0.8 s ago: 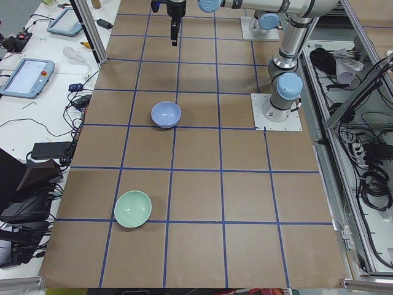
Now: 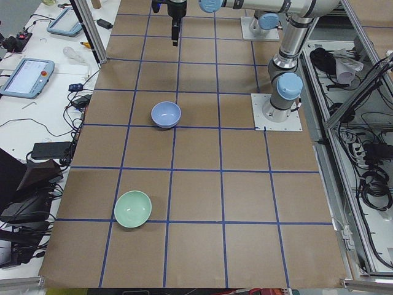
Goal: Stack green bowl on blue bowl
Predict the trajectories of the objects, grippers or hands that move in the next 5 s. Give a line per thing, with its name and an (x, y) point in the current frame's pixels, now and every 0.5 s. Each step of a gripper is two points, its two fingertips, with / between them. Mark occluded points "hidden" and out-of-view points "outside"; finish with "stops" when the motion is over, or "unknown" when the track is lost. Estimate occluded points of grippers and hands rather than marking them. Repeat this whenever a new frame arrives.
black robot gripper: (175, 46)/(176, 38) (174, 47)/(175, 39) (173, 56)/(175, 47) (169, 81)/(177, 67) (164, 111)/(177, 97) (154, 151)/(173, 143) (145, 192)/(169, 189) (141, 209)/(165, 209) (139, 212)/(162, 213) (139, 212)/(160, 214) (141, 212)/(158, 214)

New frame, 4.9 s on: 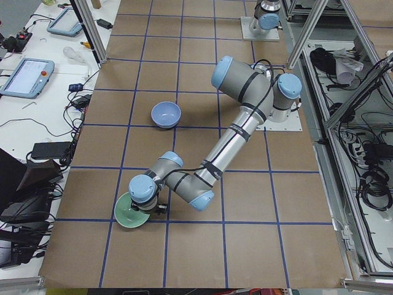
green bowl: (133, 209) (133, 210) (133, 204) (134, 179) (149, 139) (160, 110) (162, 111) (165, 112) stops
black robot gripper: (139, 212)/(160, 214) (145, 213)/(155, 214) (148, 207)/(152, 207) (150, 181)/(154, 181) (164, 138)/(166, 138) (173, 106)/(177, 104) (172, 102)/(182, 98) (171, 97)/(186, 91) (172, 86)/(188, 79) (177, 70)/(187, 62) (182, 53)/(185, 46)

